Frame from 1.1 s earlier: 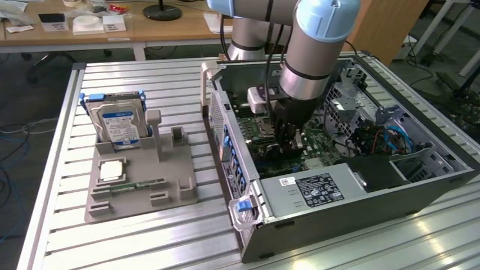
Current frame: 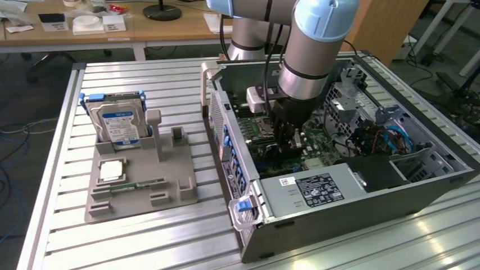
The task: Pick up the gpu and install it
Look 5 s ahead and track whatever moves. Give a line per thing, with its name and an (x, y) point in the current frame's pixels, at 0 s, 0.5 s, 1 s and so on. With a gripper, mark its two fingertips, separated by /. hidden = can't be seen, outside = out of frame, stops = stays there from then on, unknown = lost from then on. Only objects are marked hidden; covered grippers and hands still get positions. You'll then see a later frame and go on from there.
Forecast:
gripper: (275, 147)/(278, 153) (275, 148)/(277, 154) (275, 148)/(277, 154) (274, 148)/(277, 154) (273, 144)/(278, 157) (273, 143)/(279, 158) (274, 141)/(280, 155) (278, 128)/(284, 143) stops

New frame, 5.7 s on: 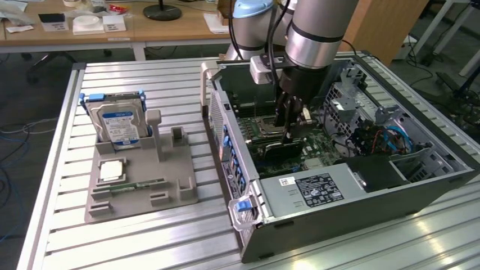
gripper: (279, 125)/(286, 141) (279, 127)/(285, 140) (281, 130)/(283, 137) (282, 133)/(282, 134) (282, 133)/(282, 134) (281, 132)/(281, 133) (280, 131)/(280, 132) (279, 133)/(279, 133) (279, 135)/(279, 135) stops

